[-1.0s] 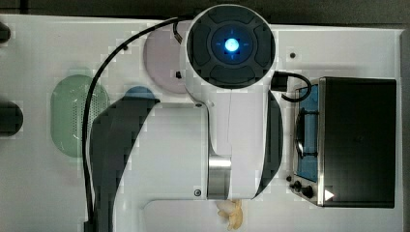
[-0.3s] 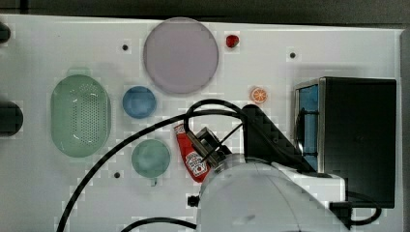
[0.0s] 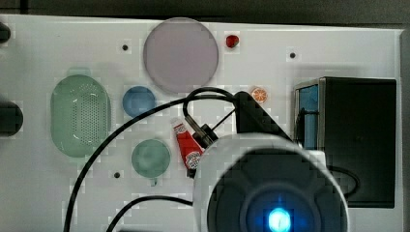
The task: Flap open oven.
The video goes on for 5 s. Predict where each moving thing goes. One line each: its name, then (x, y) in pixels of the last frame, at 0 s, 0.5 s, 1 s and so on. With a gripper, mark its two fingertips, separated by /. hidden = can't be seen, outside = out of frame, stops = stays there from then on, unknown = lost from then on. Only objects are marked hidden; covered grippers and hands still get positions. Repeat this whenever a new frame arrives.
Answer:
blue oven door with black handle: (307, 133) (307, 133) (307, 133) (307, 133) (307, 133) (307, 133) (307, 133) (306, 133) (304, 133) (288, 132) (274, 131)
gripper: (235, 169)/(218, 150) (238, 170)/(228, 159) (276, 147)/(265, 141) (309, 140)/(297, 137) (320, 137)/(309, 134) (318, 138)/(307, 136) (320, 136)/(309, 134) (314, 135)/(303, 135) (301, 131)/(291, 132) (277, 128)/(268, 130) (253, 136)/(246, 137)

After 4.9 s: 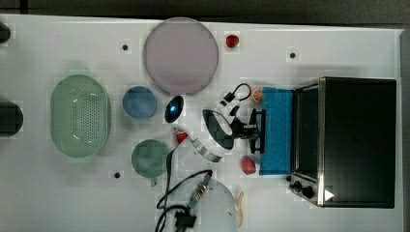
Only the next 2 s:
gripper: (256, 134)/(249, 135) (251, 136)/(243, 137) (229, 131)/(222, 127) (208, 94)/(201, 86) (216, 109)/(207, 98)

